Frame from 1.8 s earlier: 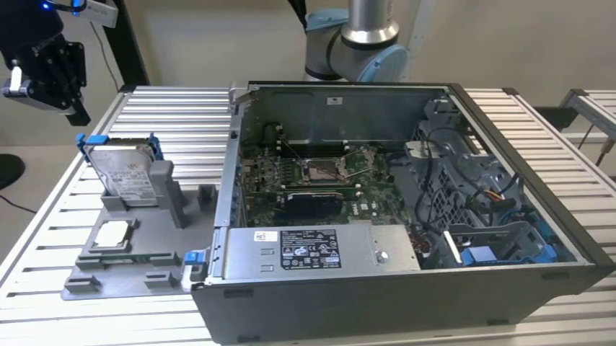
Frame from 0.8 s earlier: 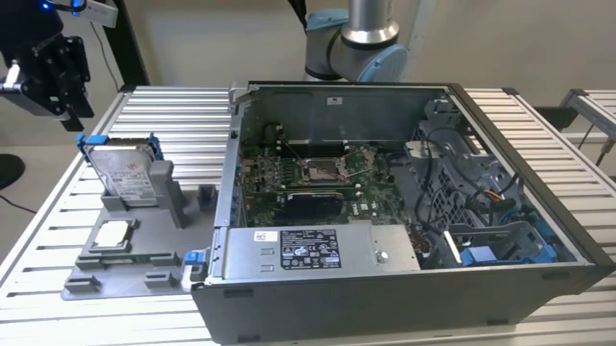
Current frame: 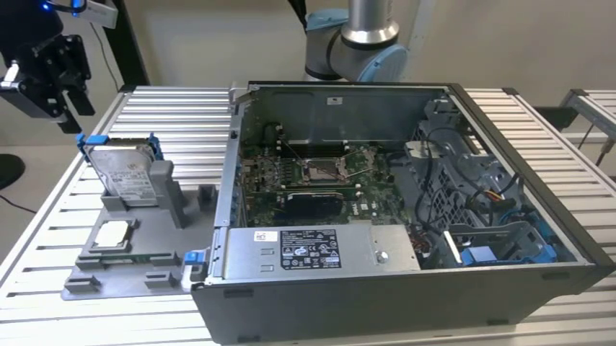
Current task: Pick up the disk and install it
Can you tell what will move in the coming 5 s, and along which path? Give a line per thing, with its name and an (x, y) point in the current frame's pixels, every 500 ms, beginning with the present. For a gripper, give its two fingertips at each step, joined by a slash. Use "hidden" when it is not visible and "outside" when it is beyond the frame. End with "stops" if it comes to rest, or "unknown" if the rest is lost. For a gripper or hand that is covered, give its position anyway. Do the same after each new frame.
gripper: (90, 97)/(63, 136) (88, 100)/(66, 139) (89, 104)/(71, 143) (93, 109)/(76, 148) (96, 114)/(80, 153) (99, 119)/(83, 158) (102, 121)/(86, 160) (102, 118)/(86, 157) stops

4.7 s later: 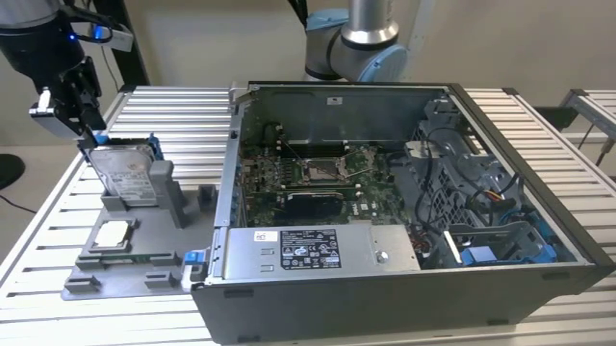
gripper: (100, 112)/(85, 152) (102, 116)/(87, 156) (106, 121)/(90, 160) (108, 126)/(92, 165) (110, 130)/(94, 169) (111, 131)/(95, 170) (107, 149)/(104, 159) (107, 155)/(107, 155) stops

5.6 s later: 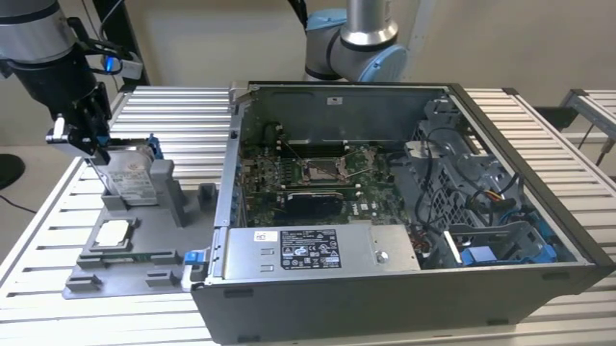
hard disk in blue caddy: (129, 170) (129, 170) (129, 170) (128, 169) (127, 167) (125, 163) (124, 160) (121, 156) (119, 155) (119, 155) (116, 150)
gripper: (106, 156)/(106, 156) (106, 155)/(106, 155) (106, 155)/(106, 155) (106, 155)/(106, 155) (104, 150)/(104, 150) (101, 146)/(101, 146) (99, 141)/(99, 141) (96, 135)/(96, 135) (96, 135)/(96, 135) (96, 135)/(96, 135) (92, 129)/(92, 129)

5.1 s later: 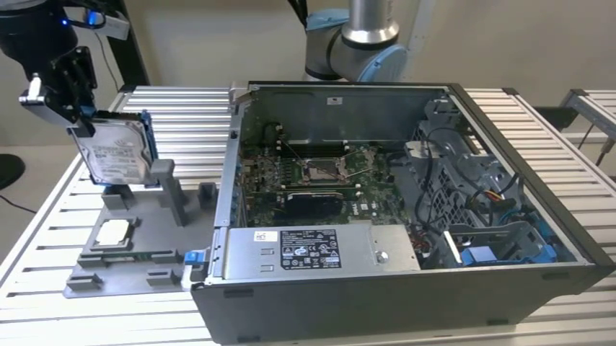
hard disk in blue caddy: (115, 149) (114, 145) (116, 142) (121, 140) (122, 135) (117, 124) (113, 112) (108, 104) (106, 100) (106, 100) (102, 92)
gripper: (91, 127)/(91, 127) (89, 124)/(89, 124) (91, 120)/(91, 120) (97, 119)/(97, 119) (95, 112)/(95, 112) (88, 98)/(88, 98) (81, 83)/(81, 83) (75, 72)/(75, 72) stops

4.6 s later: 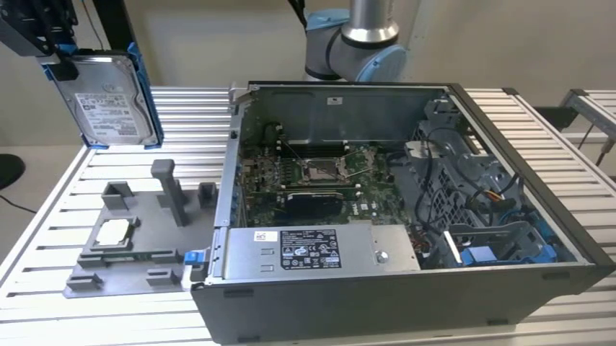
hard disk in blue caddy: (106, 100) (101, 90) (97, 81) (93, 71) (88, 61) (86, 53) (90, 53) (96, 53) (103, 53) (110, 53) (118, 53)
gripper: (75, 72)/(75, 72) (74, 71)/(74, 71) (68, 57)/(68, 57) (59, 39)/(59, 39) (51, 23)/(51, 23) (49, 19)/(49, 19) (54, 19)/(54, 19) (62, 19)/(62, 19) (71, 19)/(71, 19) (80, 20)/(80, 20) (88, 20)/(88, 20)

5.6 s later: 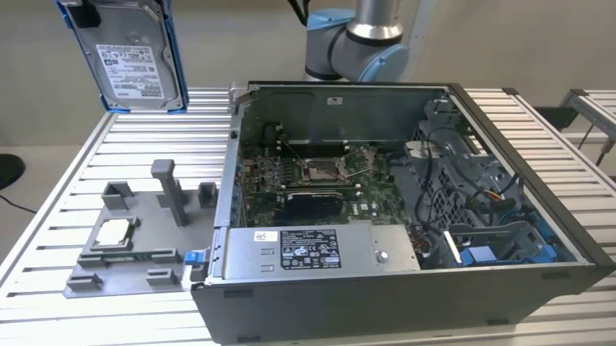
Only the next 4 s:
hard disk in blue caddy: (127, 53) (133, 53) (139, 53) (146, 53) (156, 53) (170, 53) (186, 53) (203, 53) (221, 54)
gripper: (98, 20)/(98, 20) (105, 20)/(105, 20) (112, 20)/(112, 20) (119, 20)/(119, 20) (131, 20)/(131, 20) (145, 20)/(145, 20) (164, 20)/(164, 20) (182, 21)/(182, 21) (201, 22)/(201, 22)

